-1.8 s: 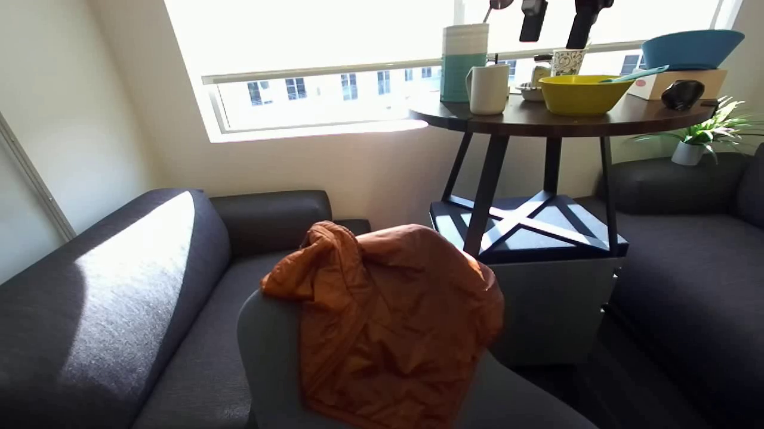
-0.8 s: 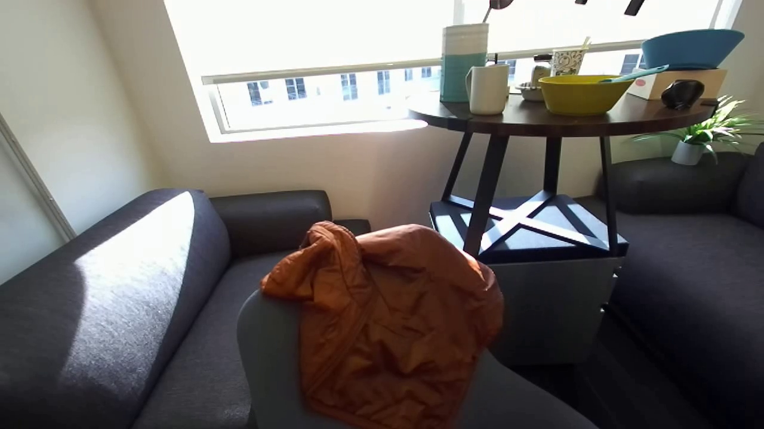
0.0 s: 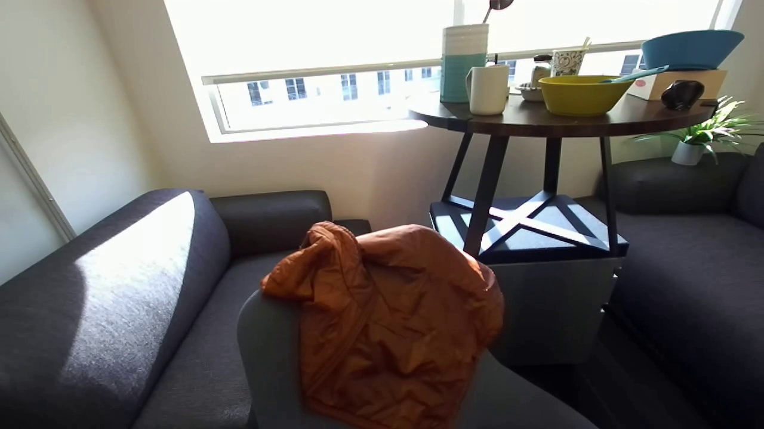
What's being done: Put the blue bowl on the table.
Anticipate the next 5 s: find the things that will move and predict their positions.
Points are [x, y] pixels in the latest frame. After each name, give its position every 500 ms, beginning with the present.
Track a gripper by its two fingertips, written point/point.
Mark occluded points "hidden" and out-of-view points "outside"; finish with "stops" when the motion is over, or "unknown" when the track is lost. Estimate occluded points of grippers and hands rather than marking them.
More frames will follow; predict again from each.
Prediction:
blue bowl: [691, 50] [691, 50] [691, 50] [691, 50] [691, 50] [691, 50] [691, 50] [690, 50] [686, 46] [685, 28] [675, 8]
gripper: outside outside outside [706, 1]/[673, 9] [721, 13]/[695, 22] [710, 14]/[700, 25] [696, 31]/[701, 38] [684, 44]/[686, 48] [686, 44]/[686, 45] [689, 17]/[689, 18] outside

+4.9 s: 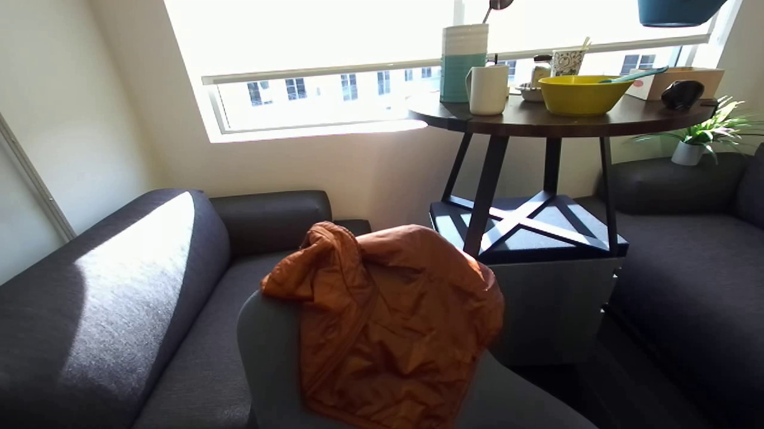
blue bowl: [680, 5] [659, 17] [637, 31] [612, 47] [603, 57] [605, 61] [602, 63] [599, 63] [598, 65] stops
gripper: outside [670, 7]/[671, 8] [656, 13]/[657, 14] [616, 40]/[617, 40] [612, 47]/[612, 48] [613, 54]/[614, 54] [607, 53]/[608, 54] [604, 55]/[604, 56] stops

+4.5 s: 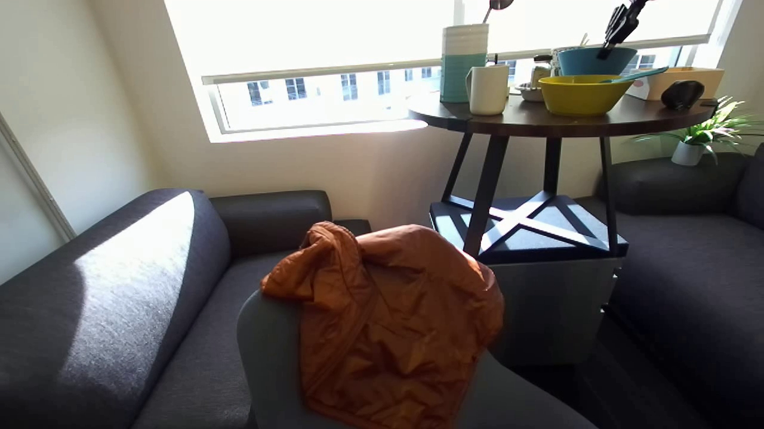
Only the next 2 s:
blue bowl: [596, 67] [597, 70] [598, 73] [597, 77] [594, 82]
gripper: [601, 58]/[601, 59] [601, 59]/[601, 59] [605, 63]/[605, 64] [599, 70]/[599, 70] [600, 72]/[603, 76]

